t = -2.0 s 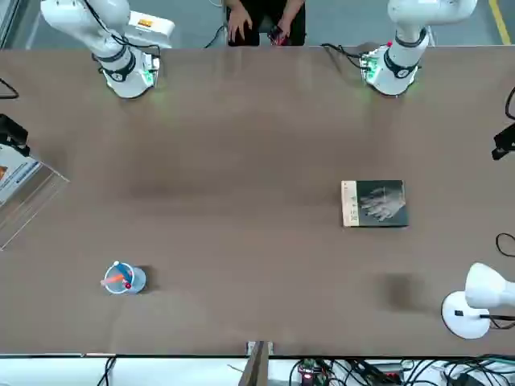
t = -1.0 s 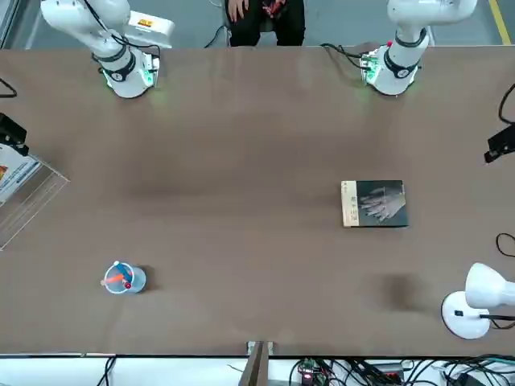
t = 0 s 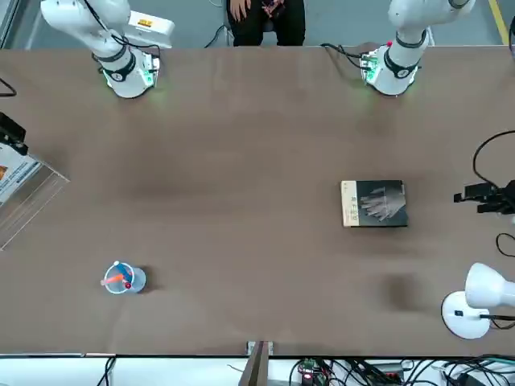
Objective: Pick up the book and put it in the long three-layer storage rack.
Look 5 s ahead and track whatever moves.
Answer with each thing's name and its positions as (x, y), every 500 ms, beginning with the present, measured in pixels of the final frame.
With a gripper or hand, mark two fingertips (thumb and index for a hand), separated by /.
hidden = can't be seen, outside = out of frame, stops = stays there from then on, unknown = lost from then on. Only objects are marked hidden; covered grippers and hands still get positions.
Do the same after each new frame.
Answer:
left gripper: (27, 151)/(24, 155) (27, 150)/(24, 154) (27, 149)/(23, 153) (27, 149)/(23, 153) (22, 149)/(19, 153) (18, 147)/(15, 152) (14, 143)/(11, 148) stops
right gripper: (454, 199)/(477, 209) (438, 202)/(457, 215) (427, 203)/(441, 215) (417, 206)/(428, 217) (411, 207)/(421, 217) (407, 208)/(416, 216) (402, 209)/(411, 216) (399, 210)/(407, 216) (397, 210)/(404, 216) stops
human hand on the left: (250, 9)/(245, 18) (246, 12)/(242, 20) (245, 12)/(240, 21) (245, 12)/(240, 20) (245, 13)/(239, 21) (244, 12)/(238, 21) stops

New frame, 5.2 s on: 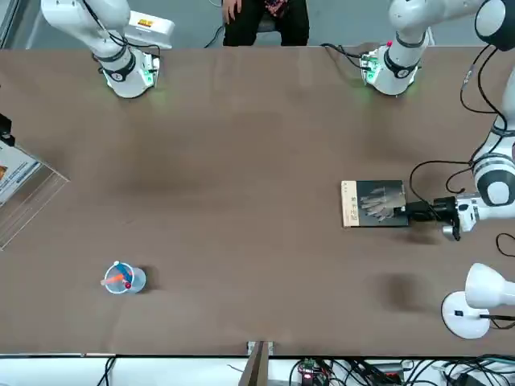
dark green book with hands on cover: (374, 203) (374, 203) (374, 203) (372, 203) (371, 203) (370, 203) (372, 204) (373, 206) (364, 205) (351, 200) (332, 191)
left gripper: (14, 141)/(12, 146) (14, 142)/(12, 146) (17, 142)/(14, 146) (21, 141)/(17, 146) (23, 141)/(20, 146) (25, 141)/(22, 146) (24, 143)/(21, 148) (23, 145)/(20, 150) (23, 146)/(19, 151) stops
right gripper: (394, 211)/(401, 216) (392, 211)/(399, 216) (391, 211)/(398, 216) (390, 213)/(395, 216) (390, 214)/(392, 215) (389, 213)/(392, 215) (391, 214)/(394, 216) (394, 218)/(397, 219) (387, 219)/(390, 220) (377, 216)/(380, 217) (359, 209)/(363, 211)

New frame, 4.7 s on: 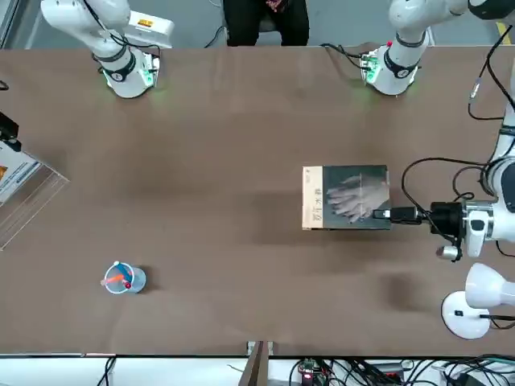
dark green book with hands on cover: (346, 197) (323, 187) (291, 183) (261, 179) (238, 175) (226, 173) (214, 172) (204, 170) (197, 169) (189, 168) (181, 166)
left gripper: (21, 146)/(18, 151) (18, 147)/(14, 152) (23, 150)/(20, 154) (24, 150)/(21, 155) (24, 150)/(21, 155) (27, 151)/(23, 156) (40, 161)/(37, 166) (59, 178)/(56, 184) (69, 189)/(66, 194) (71, 194)/(69, 199) (73, 199)/(72, 204)
right gripper: (373, 214)/(377, 216) (350, 206)/(354, 208) (318, 201)/(322, 203) (289, 196)/(293, 198) (265, 192)/(270, 193) (253, 190)/(257, 192) (240, 188)/(245, 189) (229, 185)/(234, 187) (221, 184)/(226, 186) (214, 183)/(219, 184) (206, 181)/(211, 183)

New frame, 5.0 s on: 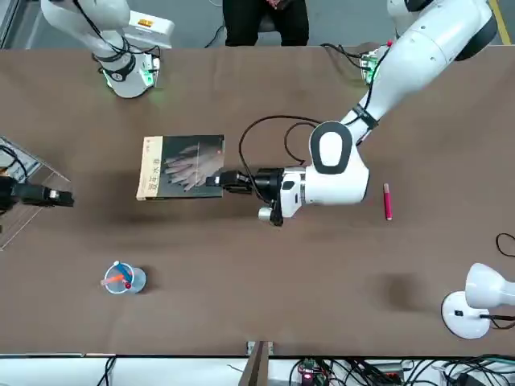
left gripper: (73, 199)/(72, 204) (90, 202)/(89, 206) (103, 202)/(101, 205) (110, 199)/(109, 202) (119, 195)/(116, 199) (124, 192)/(122, 195) (126, 185)/(130, 191) (127, 176)/(139, 185) (140, 170)/(144, 180) (147, 166)/(145, 176) (146, 165)/(143, 174)

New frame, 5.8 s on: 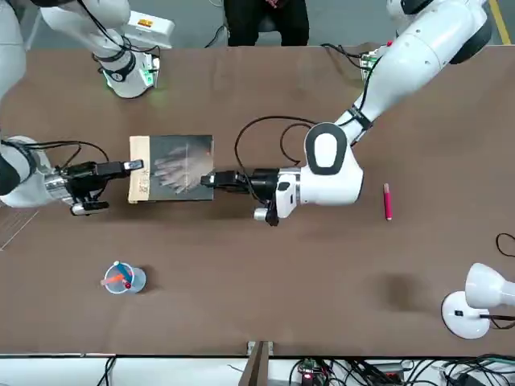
dark green book with hands on cover: (171, 168) (149, 175) (126, 182) (105, 187) (84, 185) (63, 176) (48, 170) (34, 166) (26, 169) (18, 167) (9, 167)
left gripper: (143, 163)/(139, 170) (121, 170)/(117, 174) (98, 176)/(94, 179) (78, 180)/(74, 183) (59, 178)/(55, 181) (39, 170)/(35, 173) (23, 165)/(19, 168) (8, 161)/(4, 164) (2, 164)/(0, 167) outside outside
right gripper: (201, 180)/(214, 187) (211, 187)/(224, 195) (220, 194)/(234, 203) (234, 196)/(252, 207) (255, 192)/(266, 190) (287, 198)/(291, 190) (332, 214)/(332, 203) (380, 232)/(377, 220) (410, 237)/(410, 226) (427, 226)/(427, 214) (433, 210)/(432, 198)

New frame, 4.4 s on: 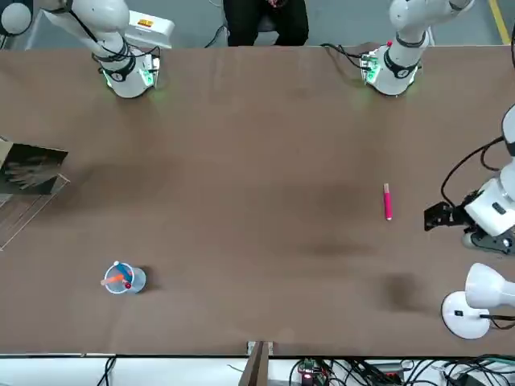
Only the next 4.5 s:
dark green book with hands on cover: (19, 167) (10, 166) (6, 170) (6, 172) (6, 174) (6, 177) (6, 179) (6, 180) (6, 181) (9, 184)
right gripper: (426, 229)/(426, 217) (432, 213)/(431, 201) (438, 199)/(436, 188) (449, 184)/(447, 175) (460, 169)/(459, 162) (472, 169)/(471, 162) (475, 167)/(474, 161) stops

